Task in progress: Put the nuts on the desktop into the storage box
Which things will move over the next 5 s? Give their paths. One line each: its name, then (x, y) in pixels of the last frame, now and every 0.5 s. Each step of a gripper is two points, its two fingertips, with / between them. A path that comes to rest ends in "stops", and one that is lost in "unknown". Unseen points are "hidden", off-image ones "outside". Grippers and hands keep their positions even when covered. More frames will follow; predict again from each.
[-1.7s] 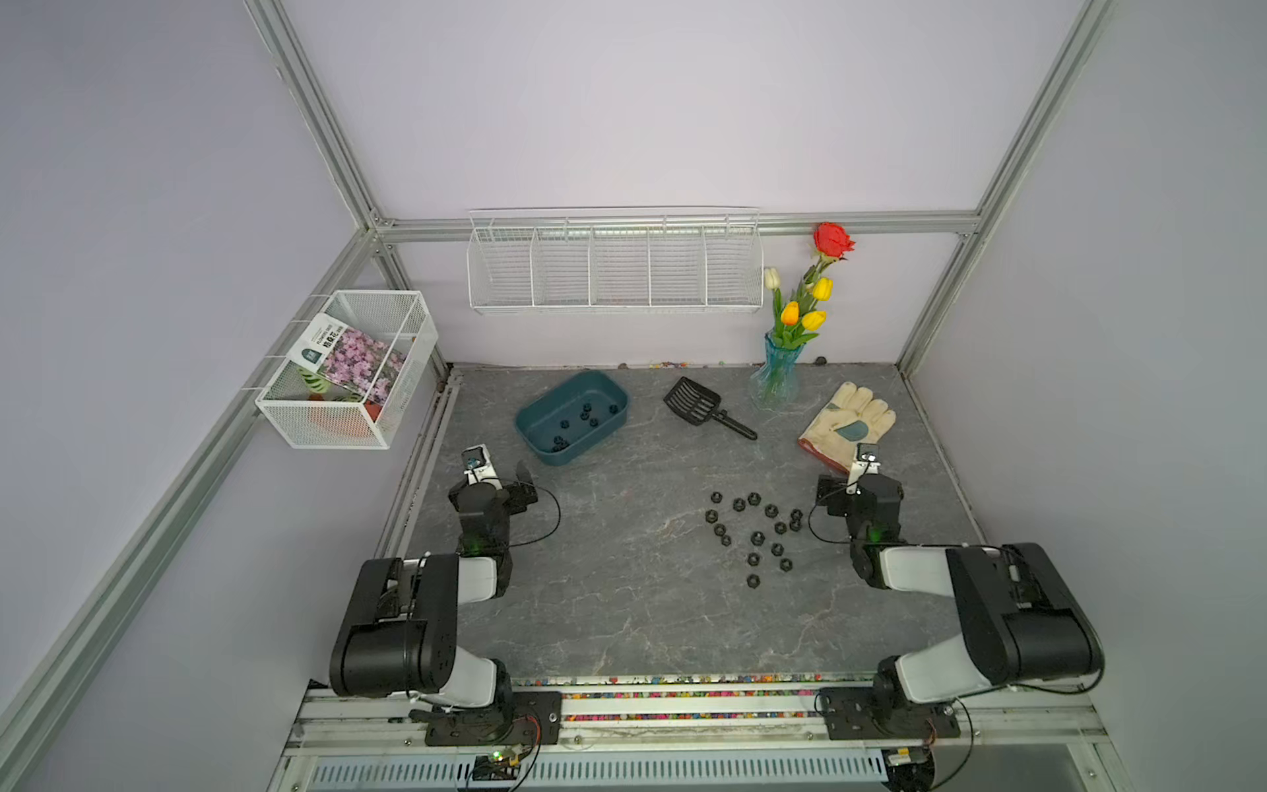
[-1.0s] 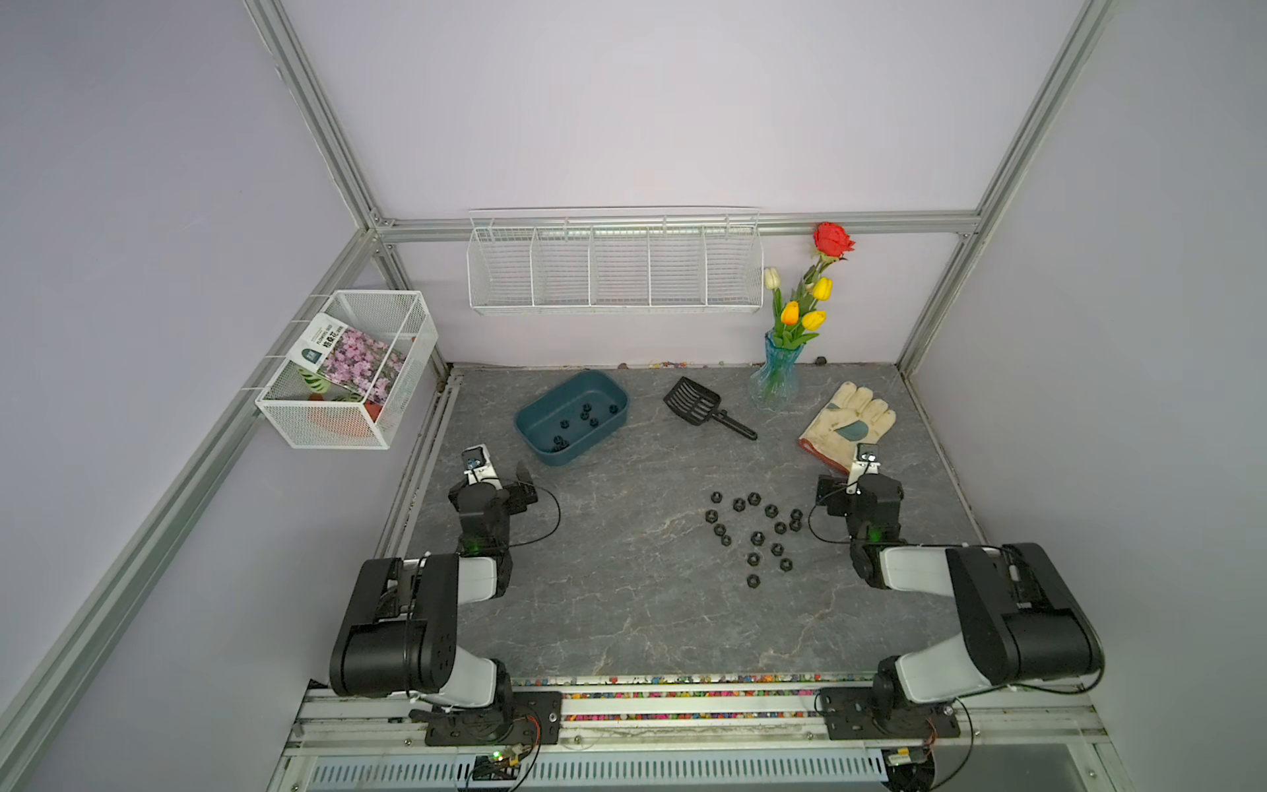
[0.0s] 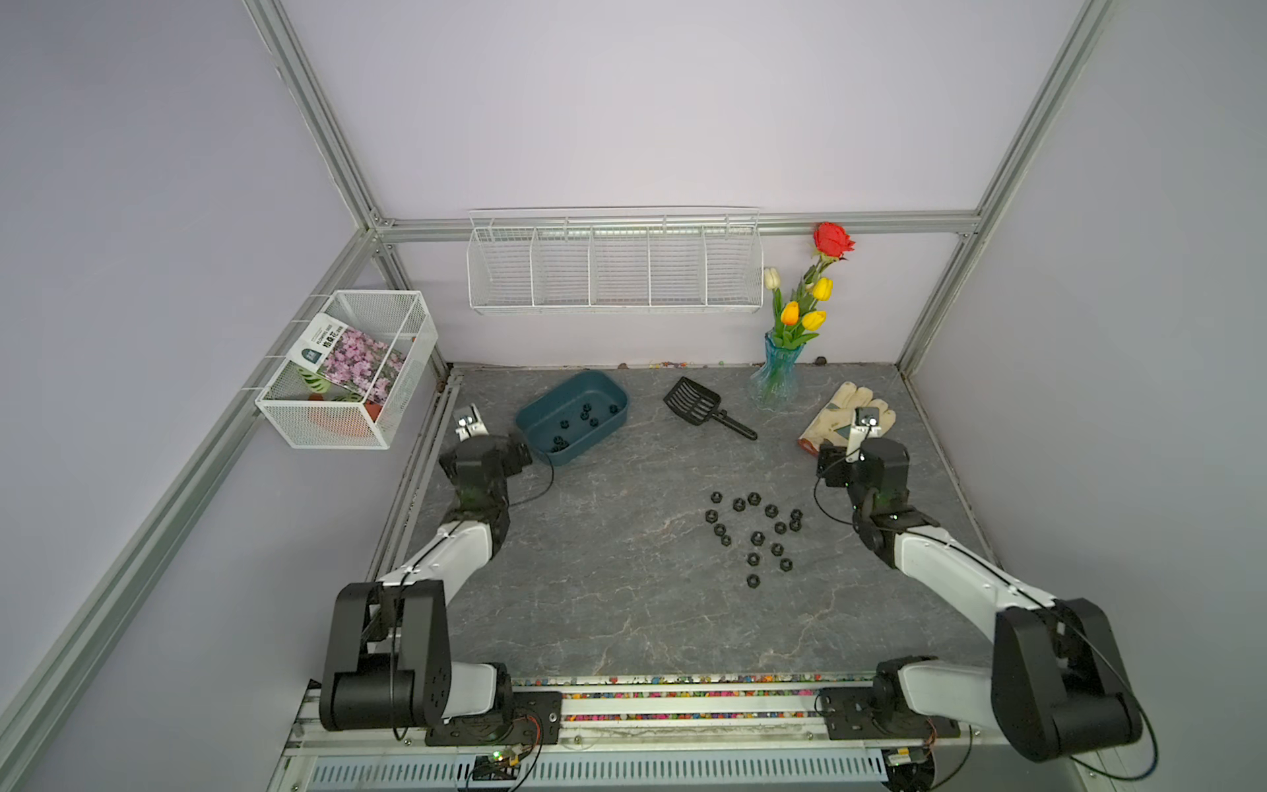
teal storage box: (572, 416) (572, 416) (572, 416) (576, 417) (583, 420) (600, 434) (630, 477) (630, 481) (626, 483) stops
robot's left gripper: (462, 446)/(511, 431) (483, 426)/(523, 401) (502, 454)/(534, 431) (520, 454)/(537, 442) (533, 451)/(535, 450) (545, 452)/(547, 451) (571, 487)/(573, 487) (568, 499)/(570, 498) (560, 497)/(570, 496) (548, 486)/(574, 484) (564, 457)/(595, 455)
robot's right gripper: (823, 442)/(867, 444) (735, 477)/(772, 462) (727, 494)/(759, 480) (723, 502)/(752, 488) (721, 505)/(747, 492) (718, 509)/(745, 496) (718, 550)/(742, 530) (718, 564)/(744, 544) (718, 564)/(745, 544) (717, 555)/(745, 536) (715, 501)/(742, 490)

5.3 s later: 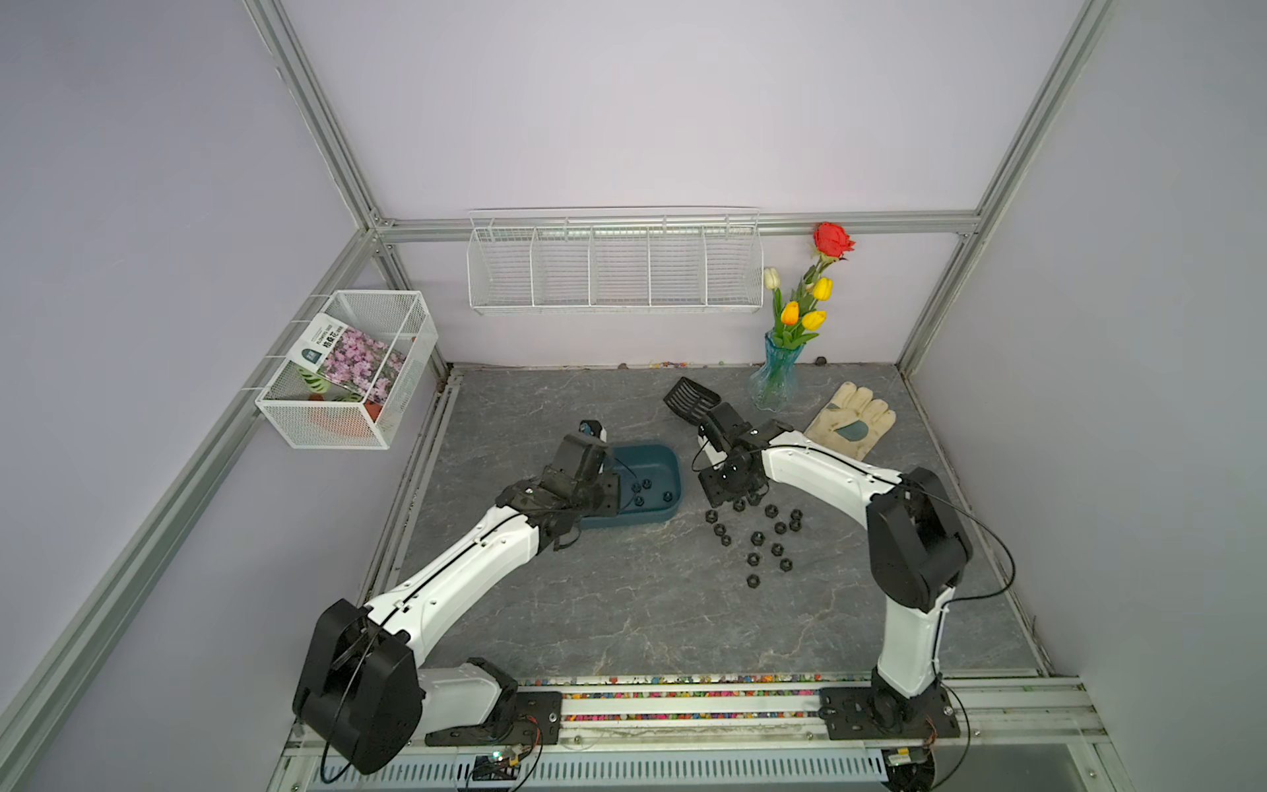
black nut: (717, 497) (717, 497) (717, 497) (717, 497) (717, 493) (697, 466) (658, 478) stops
robot's left gripper: (594, 485)/(620, 487) (639, 520)/(662, 531) (657, 539)/(679, 553) (664, 545)/(686, 560) (666, 545)/(687, 559) (651, 536)/(674, 549) (635, 530)/(659, 541) (627, 536)/(652, 546) (627, 536)/(652, 546) (638, 530)/(662, 542) (662, 533)/(685, 548)
robot's right gripper: (709, 497)/(733, 487) (710, 502)/(730, 494) (709, 502)/(727, 495) (710, 501)/(724, 496) (713, 499)/(721, 496) (691, 460)/(700, 456) (653, 476)/(660, 471) (648, 492)/(656, 488) (642, 496)/(656, 489) (641, 476)/(656, 468) (696, 466)/(714, 457)

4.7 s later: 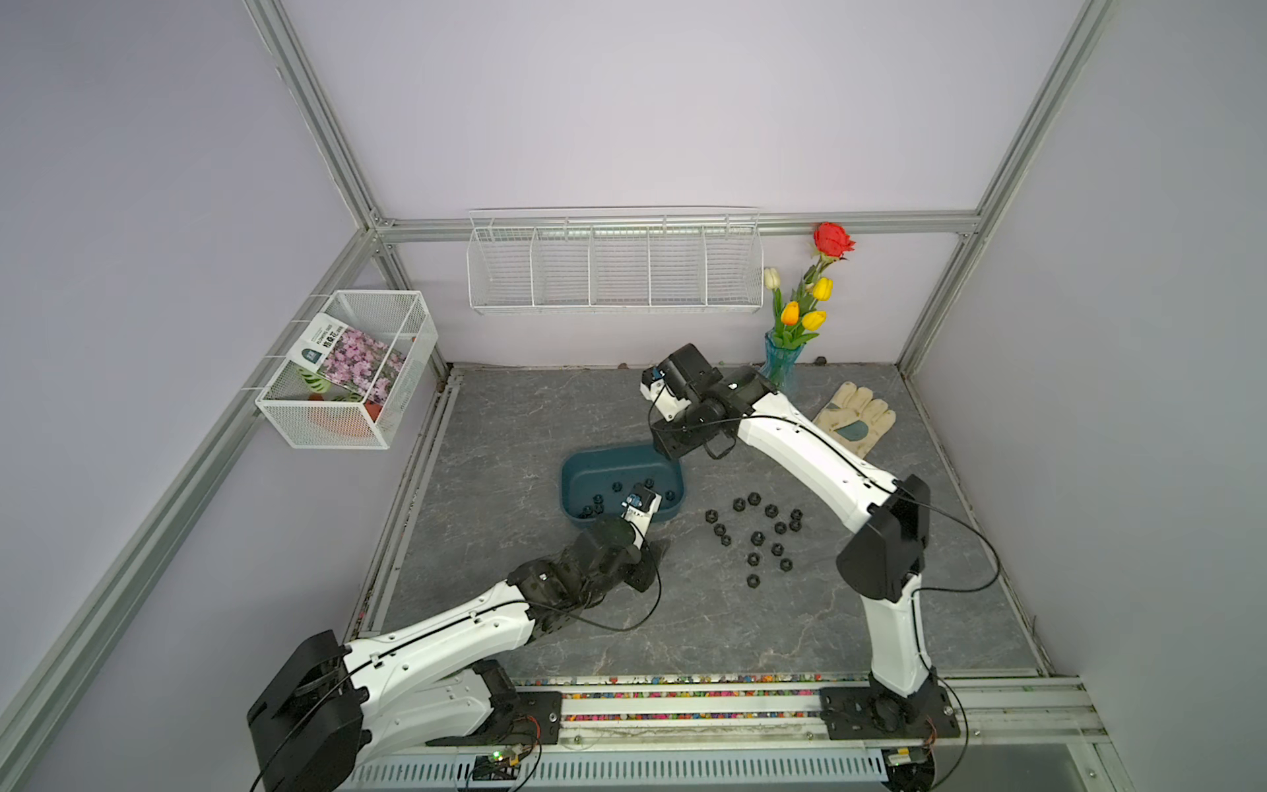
black nut: (711, 517) (711, 517) (711, 517) (711, 517) (711, 517) (711, 517) (706, 503) (684, 480) (652, 478) (646, 484) (639, 489)
robot's left gripper: (644, 531)/(668, 544) (676, 545)/(698, 562) (678, 557)/(701, 574) (675, 559)/(697, 576) (675, 561)/(697, 578) (675, 562)/(697, 578) (668, 549)/(692, 564) (641, 529)/(667, 541) (627, 530)/(653, 541) stops
robot's right gripper: (657, 449)/(674, 439) (714, 492)/(732, 483) (703, 514)/(720, 506) (700, 523)/(717, 514) (703, 520)/(720, 511) (705, 517)/(715, 512) (705, 510)/(716, 505) (676, 464)/(687, 458) (644, 480)/(654, 475) (635, 492)/(644, 487) (631, 493)/(643, 486)

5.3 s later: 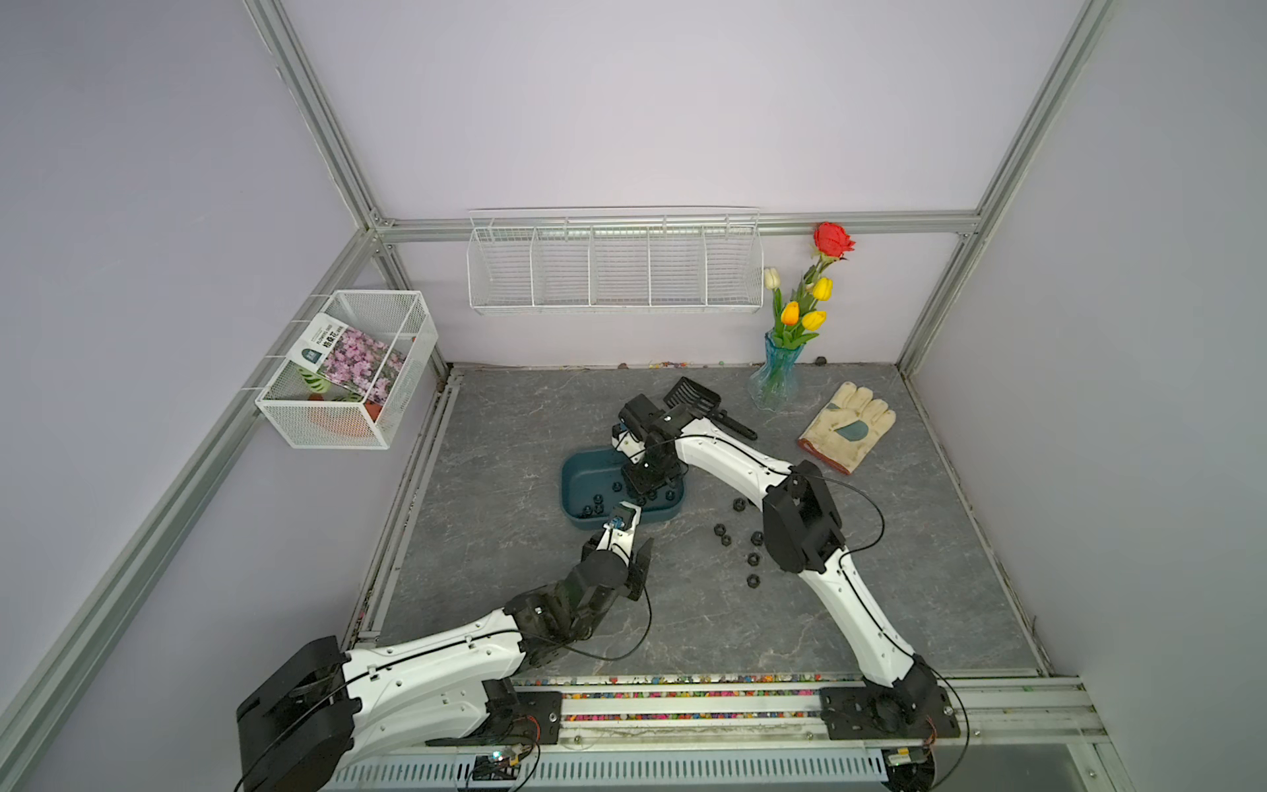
black nut: (719, 529) (719, 529) (719, 529) (719, 529) (719, 529) (719, 529) (719, 529) (704, 511) (673, 483) (645, 491) (641, 491)
robot's left gripper: (625, 530)/(651, 541) (628, 527)/(655, 540) (644, 529)/(670, 544) (665, 545)/(689, 562) (667, 547)/(691, 564) (667, 548)/(691, 565) (667, 548)/(691, 565) (660, 542)/(686, 558) (638, 526)/(666, 538) (618, 519)/(646, 528) (619, 521)/(646, 530)
robot's right gripper: (630, 495)/(645, 487) (630, 471)/(647, 461) (675, 465)/(696, 454) (710, 523)/(730, 512) (708, 534)/(726, 525) (708, 533)/(729, 524) (713, 532)/(724, 528) (709, 522)/(719, 518) (670, 477)/(680, 472) (649, 492)/(658, 487) (644, 494)/(653, 489)

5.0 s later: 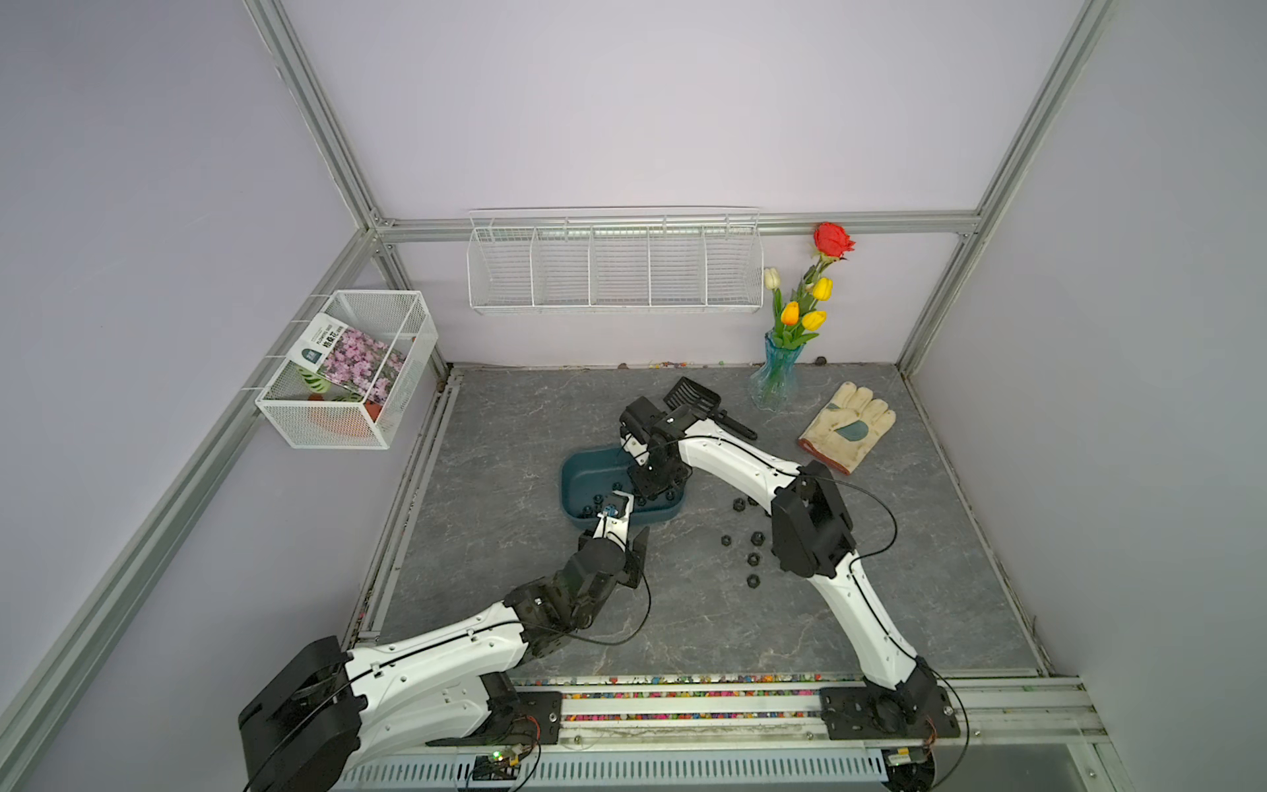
black nut: (725, 541) (725, 541) (725, 541) (725, 541) (725, 541) (725, 541) (725, 541) (725, 541) (721, 538) (690, 518) (660, 499)
robot's left gripper: (619, 521)/(646, 530) (619, 521)/(647, 530) (623, 525)/(649, 536) (633, 523)/(659, 536) (653, 537)/(678, 554) (671, 559)/(694, 578) (670, 559)/(694, 577) (670, 560)/(694, 578) (669, 558)/(693, 576) (651, 532)/(678, 546) (614, 500)/(642, 509)
robot's right gripper: (644, 494)/(653, 489) (641, 497)/(655, 490) (640, 498)/(654, 490) (647, 472)/(662, 464) (701, 511)/(716, 503) (721, 543)/(736, 535) (719, 547)/(734, 539) (720, 543)/(733, 537) (722, 541)/(731, 537) (687, 491)/(695, 487) (648, 485)/(656, 481)

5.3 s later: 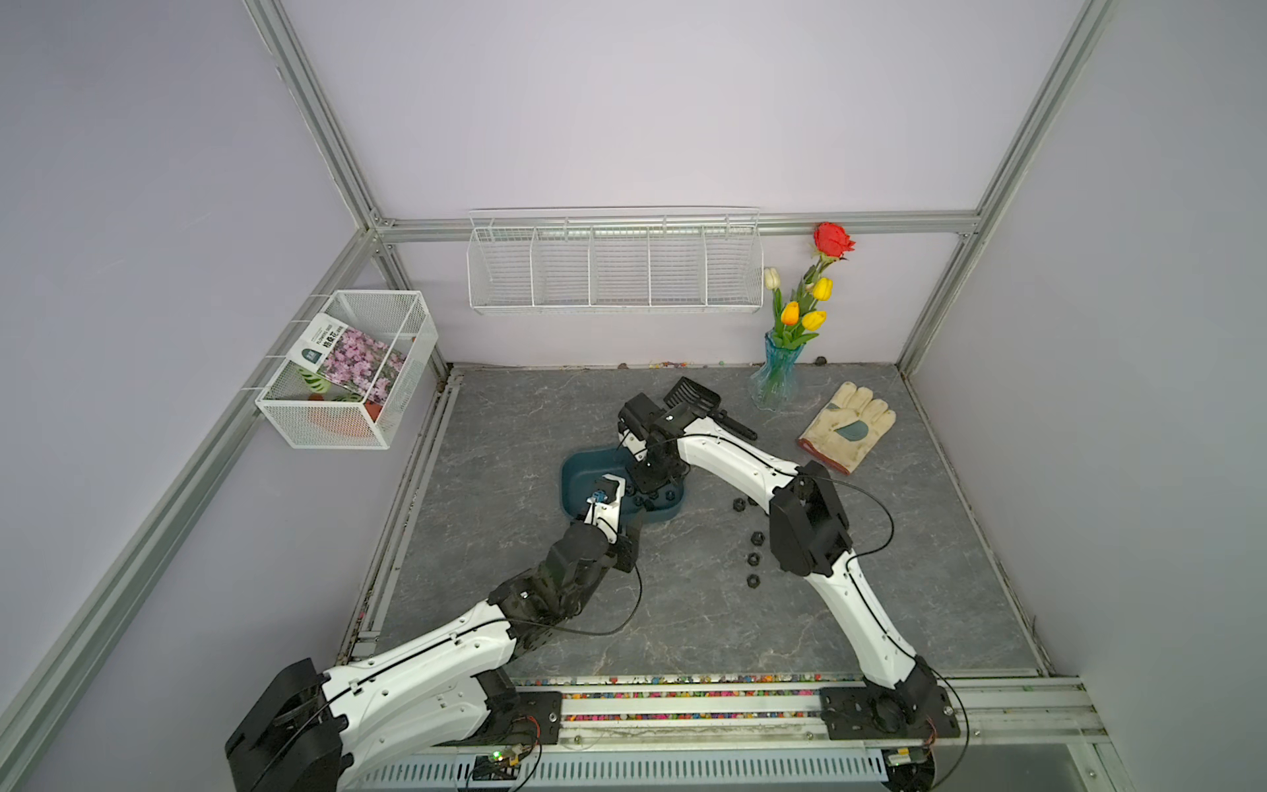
teal storage box: (622, 483) (622, 483) (623, 483) (632, 484) (648, 486) stops
black nut: (639, 493) hidden hidden hidden hidden (669, 497) stops
black nut: (630, 489) (630, 489) (630, 489) (639, 490) (654, 492) stops
black nut: (641, 487) (640, 488) (639, 489) hidden hidden (667, 489) stops
robot's left gripper: (615, 503)/(642, 512) (617, 504)/(645, 514) (616, 508)/(644, 518) (617, 509)/(645, 519) (618, 510)/(645, 521) (620, 508)/(647, 520) (665, 498)/(691, 515) (718, 523)/(742, 543) (729, 527)/(753, 547) stops
robot's right gripper: (643, 487)/(651, 483) (643, 490)/(651, 485) (641, 493)/(656, 484) (651, 494)/(669, 485) (673, 498)/(691, 489) (667, 483)/(687, 474) (707, 466)/(730, 457) (763, 489)/(787, 485) (743, 496)/(765, 492) stops

